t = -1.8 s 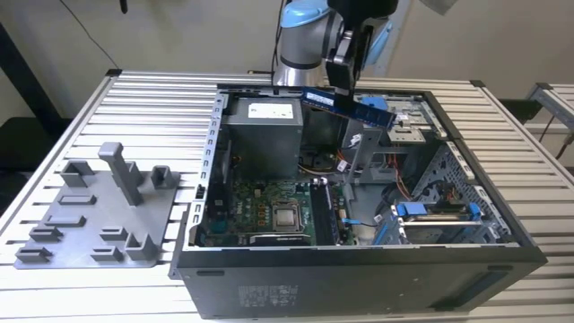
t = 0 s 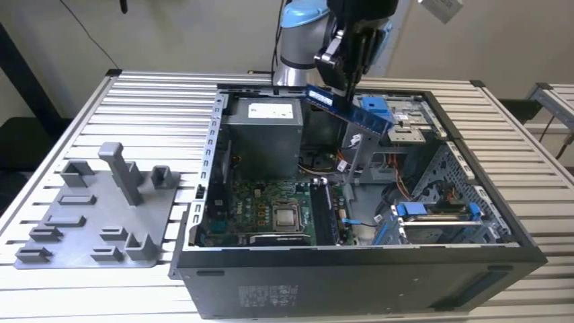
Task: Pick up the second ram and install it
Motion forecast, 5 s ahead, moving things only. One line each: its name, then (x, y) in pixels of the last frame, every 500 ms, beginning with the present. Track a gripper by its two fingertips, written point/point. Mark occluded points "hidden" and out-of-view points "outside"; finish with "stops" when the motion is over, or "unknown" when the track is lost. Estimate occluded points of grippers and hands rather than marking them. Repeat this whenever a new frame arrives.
blue RAM stick: (348, 109) (349, 110) (350, 111) (351, 113) (352, 114) (354, 115) (356, 116) (358, 117) (360, 118) stops
gripper: (341, 106)/(340, 107) (341, 107)/(340, 108) (342, 107)/(341, 108) (344, 108)/(342, 109) (346, 109)/(345, 110) (349, 110)/(347, 111) (351, 111)/(349, 112) (354, 112)/(352, 113) (356, 113)/(354, 114) stops

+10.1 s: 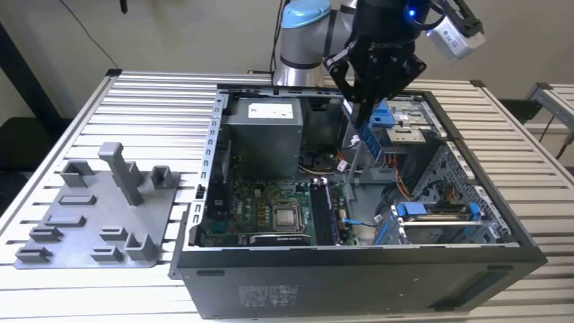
blue RAM stick: (363, 128) (362, 130) (361, 132) (359, 133) (358, 134) (357, 136) (356, 137) (355, 138) (355, 139) (354, 141) (353, 144)
gripper: (360, 122)/(357, 122) (360, 122)/(357, 123) (359, 123)/(356, 123) (359, 124)/(356, 124) (358, 125)/(355, 125) (357, 127)/(354, 127) (355, 128)/(352, 128) (354, 128)/(352, 128) (354, 129)/(351, 129) (353, 131)/(350, 131) (352, 134)/(350, 134)

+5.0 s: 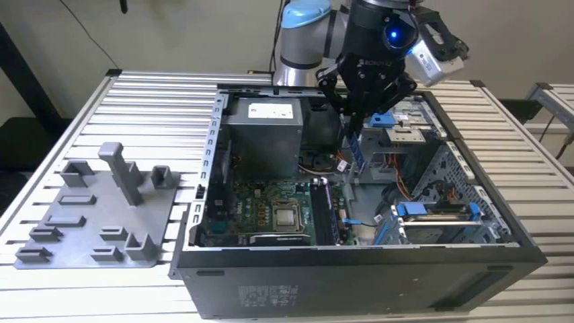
blue RAM stick: (353, 144) (353, 146) (352, 148) (351, 150) (350, 152) (349, 156) (348, 159) (348, 163) (347, 166) (347, 169) (346, 172)
gripper: (352, 134)/(350, 134) (351, 136)/(349, 136) (351, 137)/(348, 137) (350, 139)/(347, 139) (349, 141)/(346, 141) (348, 145)/(345, 145) (347, 148)/(344, 148) (346, 152)/(344, 152) (346, 154)/(343, 154) (345, 157)/(342, 157) (344, 160)/(342, 160)

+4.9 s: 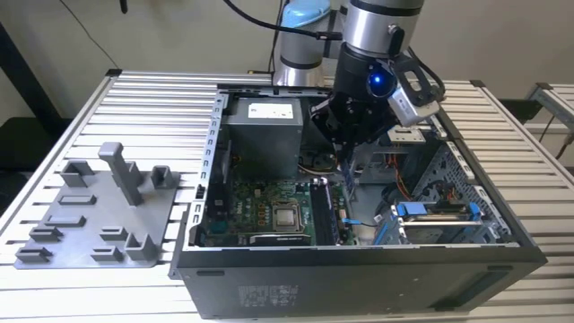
blue RAM stick: (346, 171) (346, 173) (345, 175) (345, 177) (344, 178) (344, 179) (344, 182) (343, 185) (338, 188) (334, 191) (331, 195)
gripper: (344, 159)/(342, 159) (344, 162)/(341, 162) (343, 163)/(341, 163) (343, 165)/(340, 165) (343, 166)/(340, 166) (343, 167)/(340, 167) (342, 168)/(339, 168) (341, 171)/(339, 171) (339, 173)/(337, 173) (332, 176)/(330, 176) (329, 180)/(327, 180)

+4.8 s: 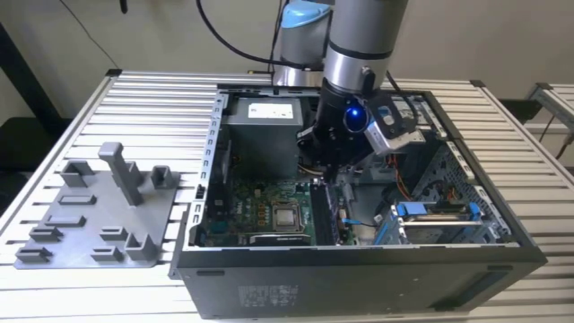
blue RAM stick: (332, 193) (330, 197) (329, 201) (328, 205) (326, 209) (326, 212) (325, 213) stops
gripper: (331, 178)/(328, 179) (328, 182)/(326, 182) (327, 185)/(325, 186) (326, 190)/(324, 190) (324, 194)/(322, 194) (324, 199)/(322, 199) (324, 200)/(322, 200) stops

